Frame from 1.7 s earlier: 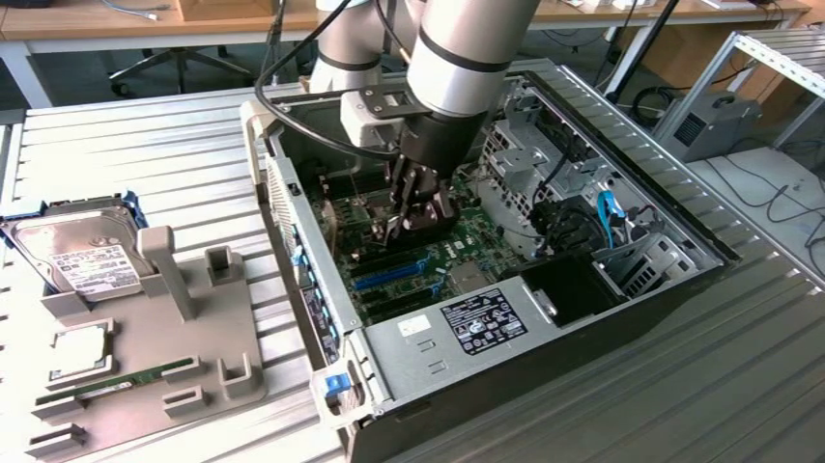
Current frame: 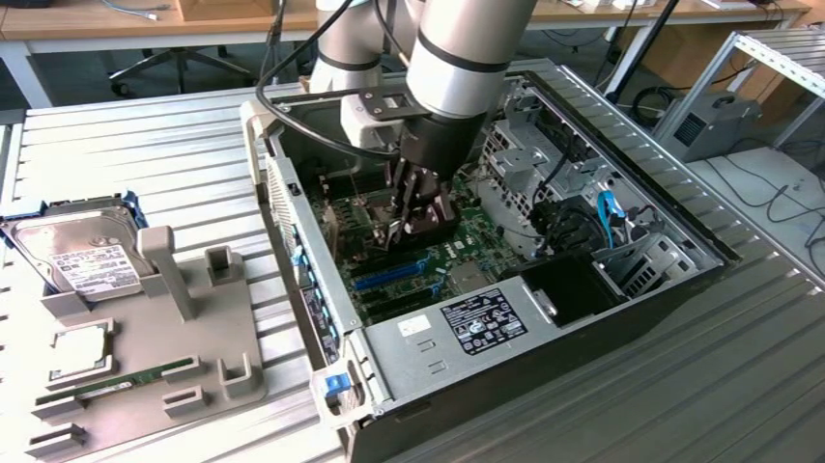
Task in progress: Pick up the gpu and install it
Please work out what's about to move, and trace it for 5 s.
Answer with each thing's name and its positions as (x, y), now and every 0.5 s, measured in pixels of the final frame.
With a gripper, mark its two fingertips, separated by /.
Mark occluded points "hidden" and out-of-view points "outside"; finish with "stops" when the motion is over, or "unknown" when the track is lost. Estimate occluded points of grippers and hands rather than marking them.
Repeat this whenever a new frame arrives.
black graphics card: (394, 234) (394, 236) (395, 240) (395, 241) (395, 245) (393, 251) (392, 252) (390, 253) stops
gripper: (400, 227)/(405, 238) (400, 229)/(405, 240) (400, 231)/(405, 242) (401, 233)/(406, 244) (402, 238)/(408, 248) (401, 243)/(407, 253) (398, 245)/(404, 255) (393, 247)/(399, 257) stops

